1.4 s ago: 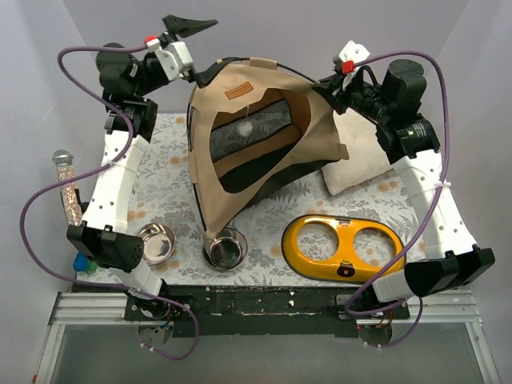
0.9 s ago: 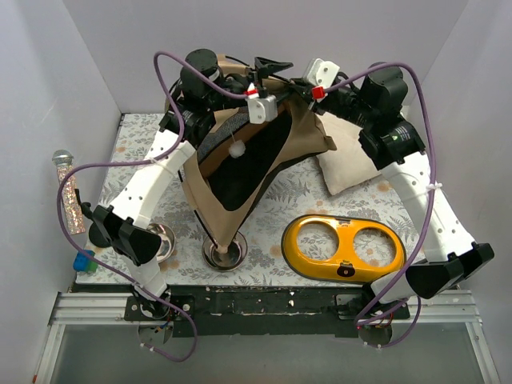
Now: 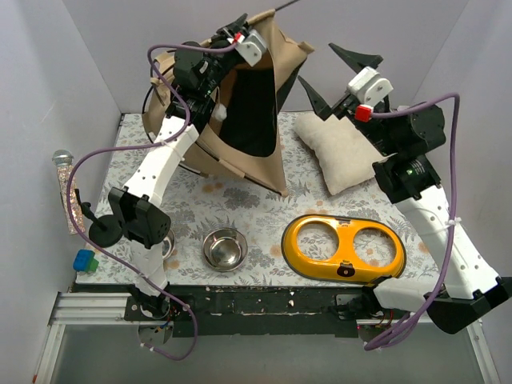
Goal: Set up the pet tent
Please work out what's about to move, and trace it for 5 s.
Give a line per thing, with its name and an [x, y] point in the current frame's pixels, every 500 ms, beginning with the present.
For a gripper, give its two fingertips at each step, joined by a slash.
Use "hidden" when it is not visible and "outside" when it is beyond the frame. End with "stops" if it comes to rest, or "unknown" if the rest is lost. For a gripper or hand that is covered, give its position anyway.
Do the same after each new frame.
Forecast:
tan fabric pet tent: [228, 108] [243, 125] [258, 141] [272, 156] [270, 157] [269, 157] [268, 157] [271, 157] stops
robot's left gripper: [247, 16]/[252, 21] [231, 12]/[233, 14] [223, 98]/[225, 100] [217, 113]/[218, 115] [218, 116]/[219, 119] [218, 116]/[219, 118] [218, 114]/[219, 116] [217, 114]/[221, 120] [199, 103]/[215, 122] [218, 48]/[229, 61] [229, 54]/[231, 57]
robot's right gripper: [299, 75]/[328, 45] [302, 64]/[332, 43] [293, 82]/[316, 57] [279, 111]/[291, 85] [278, 116]/[286, 96] [274, 118]/[283, 96] [274, 116]/[281, 102] [276, 107]/[276, 107] [276, 99]/[276, 99] [274, 94]/[274, 94] [270, 98]/[270, 98]

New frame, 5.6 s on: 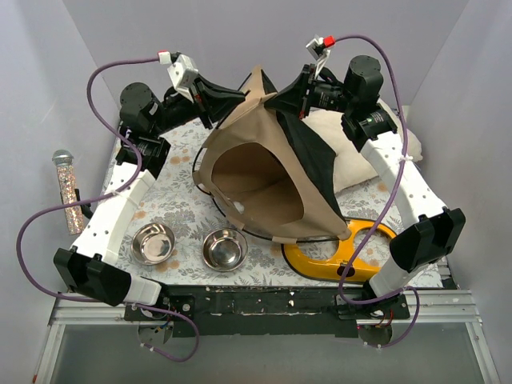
tan fabric pet tent: [269, 166] [268, 168] [267, 169] [267, 169] [266, 170] [265, 170] [264, 171] [265, 174] [266, 174] [263, 163] [263, 156]
robot's left gripper: [243, 95]/[244, 97] [249, 110]/[249, 112] [248, 112]/[249, 114] [250, 115]/[251, 116] [251, 118]/[251, 119] [251, 125]/[251, 126] [229, 139]/[235, 147] [231, 151]/[232, 152] [237, 156]/[238, 158] [216, 128]/[232, 144] [162, 148]/[184, 149]
robot's right gripper: [266, 101]/[266, 101] [264, 107]/[264, 107] [263, 111]/[263, 111] [263, 111]/[263, 111] [262, 116]/[262, 116] [257, 126]/[257, 126] [253, 128]/[253, 128] [254, 125]/[254, 125] [259, 134]/[259, 134] [257, 121]/[257, 121] [268, 99]/[268, 99]

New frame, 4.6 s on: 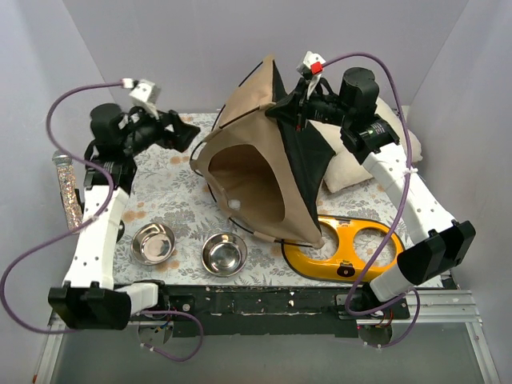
tan fabric pet tent: [262, 158] [264, 155] [265, 152] [264, 147] [247, 129] [221, 114] [212, 116] [193, 139] stops
fluffy white cushion: [356, 144] [356, 144] [356, 144] [356, 144] [356, 144] [356, 144] [356, 144] [356, 144] [356, 144] [346, 148] [331, 153]
robot's left gripper: [179, 118]/[201, 128] [167, 171]/[183, 164] [191, 191]/[198, 180] [215, 185]/[218, 180] [181, 130]/[181, 129] [152, 86]/[154, 87] [170, 68]/[172, 69] [157, 90]/[164, 94] [140, 65]/[173, 79] [169, 82]/[197, 95] [278, 138]/[294, 142]
robot's right gripper: [266, 110]/[266, 110] [269, 99]/[269, 99] [270, 95]/[270, 95] [269, 89]/[269, 89] [283, 78]/[297, 64] [300, 132]/[320, 122] [310, 139]/[332, 128] [308, 144]/[329, 133] [326, 149]/[347, 138] [323, 161]/[328, 157] [302, 134]/[313, 135]

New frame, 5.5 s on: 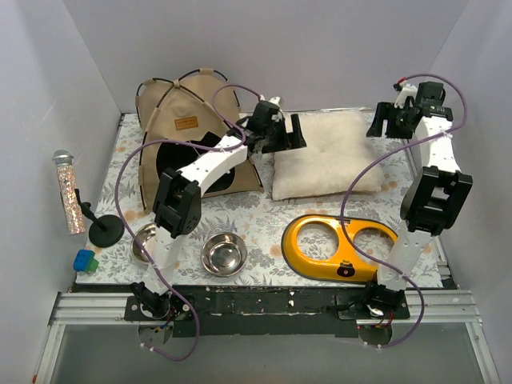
tan fabric pet tent: [194, 142] [194, 142] [194, 142] [194, 142] [194, 142] [194, 142] [194, 140] [193, 141] [189, 138] [188, 138] [179, 140]
fluffy white cushion: [326, 154] [322, 153] [321, 152] [325, 143] [286, 175] [242, 196] [199, 192] [181, 198] [174, 195] [173, 190] [183, 180]
robot's left gripper: [280, 149]/[304, 144] [267, 160]/[292, 156] [276, 159]/[294, 159] [305, 153]/[306, 154] [278, 177]/[279, 179] [229, 182]/[230, 183] [183, 173]/[184, 173] [169, 179]/[170, 179] [167, 185]/[168, 184] [169, 187]/[170, 186] [174, 188]/[175, 187]
robot's right gripper: [367, 134]/[386, 135] [358, 150]/[375, 153] [353, 155]/[362, 156] [342, 133]/[342, 133] [316, 173]/[316, 173] [260, 215]/[260, 215] [224, 213]/[224, 213] [201, 208]/[201, 208] [193, 203]/[193, 203] [184, 194]/[184, 194] [191, 153]/[191, 153]

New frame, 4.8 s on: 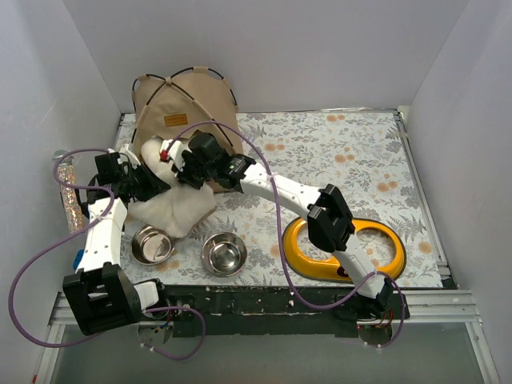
tan fabric pet tent: [188, 138] [186, 135] [188, 133] [183, 138] [187, 144] [192, 148] stops
fluffy white cushion: [172, 187] [195, 169] [202, 162] [202, 165] [208, 168] [215, 173] [213, 174] [212, 172] [210, 169] [208, 166] [207, 166]
steel pet bowl: [153, 243] [153, 243] [153, 243] [153, 243] [148, 244] [139, 244] stops
robot's left gripper: [169, 187]/[170, 186] [186, 171]/[187, 170] [175, 152]/[194, 145] [164, 153]/[191, 155] [186, 161]/[208, 168] [191, 153]/[205, 180] [190, 134]/[206, 164] [179, 160]/[195, 186] [184, 179]/[191, 198] [199, 179]/[200, 181] [192, 181]/[193, 182]
robot's right gripper: [180, 179]/[180, 179] [215, 150]/[215, 150] [218, 138]/[227, 127] [229, 146]/[239, 131] [236, 151]/[244, 138] [216, 136]/[221, 130] [220, 143]/[226, 137] [248, 168]/[256, 149] [250, 193]/[255, 183] [234, 149]/[234, 149] [232, 155]/[232, 155]

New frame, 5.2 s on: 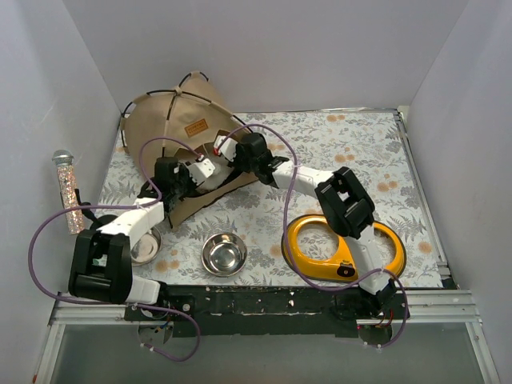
steel pet bowl: [224, 254] [224, 254] [224, 254] [224, 254] [226, 256] [268, 234] [344, 207] [374, 244] stops
robot's left gripper: [182, 178]/[188, 185] [189, 164]/[204, 189] [189, 149]/[207, 172] [177, 183]/[199, 200] [173, 182]/[196, 196] [176, 181]/[198, 196] [199, 175]/[216, 192] [199, 183]/[216, 200] [159, 216]/[182, 230] [145, 252]/[166, 267] [167, 250]/[169, 251]
robot's right gripper: [238, 158]/[238, 158] [227, 166]/[232, 152] [240, 181]/[244, 165] [244, 225]/[247, 209] [235, 248]/[238, 235] [250, 226]/[250, 226] [380, 197]/[380, 197] [379, 230]/[386, 223] [366, 206]/[380, 190] [344, 199]/[357, 184] [343, 197]/[357, 183]

